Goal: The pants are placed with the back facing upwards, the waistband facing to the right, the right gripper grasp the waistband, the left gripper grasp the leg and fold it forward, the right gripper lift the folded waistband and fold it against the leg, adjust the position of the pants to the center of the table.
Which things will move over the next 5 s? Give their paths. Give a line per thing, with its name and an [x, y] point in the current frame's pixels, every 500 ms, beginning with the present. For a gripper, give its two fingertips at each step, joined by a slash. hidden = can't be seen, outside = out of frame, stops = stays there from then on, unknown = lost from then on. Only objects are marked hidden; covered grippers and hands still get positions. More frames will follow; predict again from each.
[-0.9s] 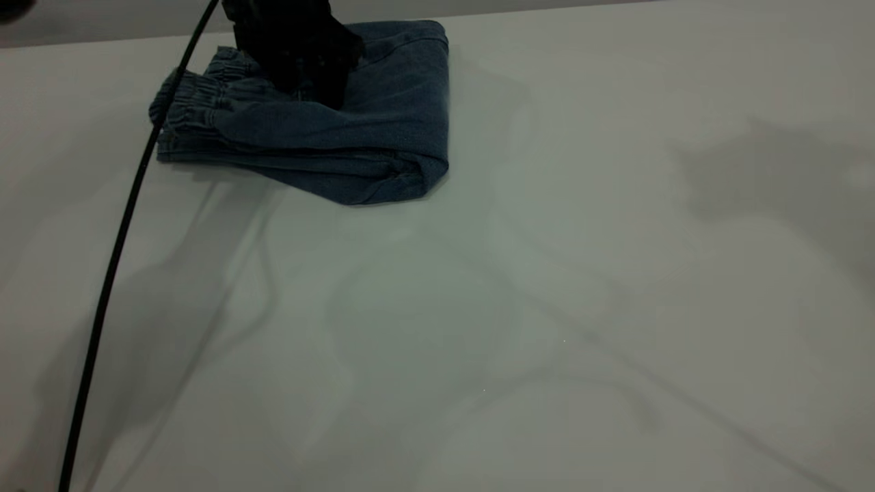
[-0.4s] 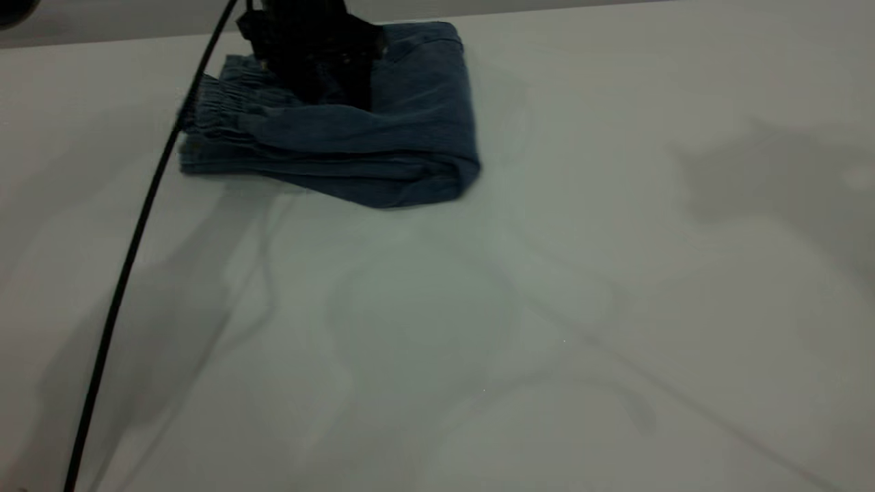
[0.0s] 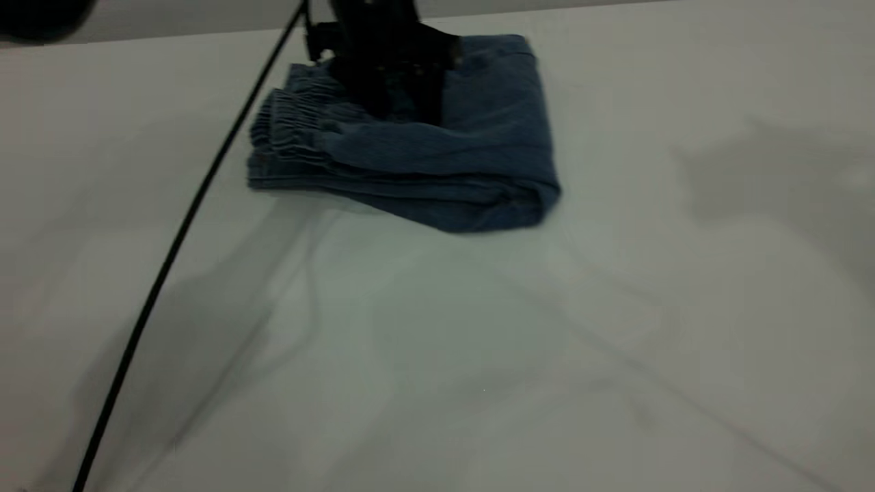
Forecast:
folded blue denim pants: [418, 134] [458, 144] [459, 145] [458, 146] [443, 171] [437, 179] stops
robot's left gripper: [390, 133]/[430, 140] [429, 32]/[473, 43] [422, 51]/[460, 68] [433, 84]/[469, 102] [411, 124]/[448, 142] [409, 132]/[446, 149] outside outside outside outside outside

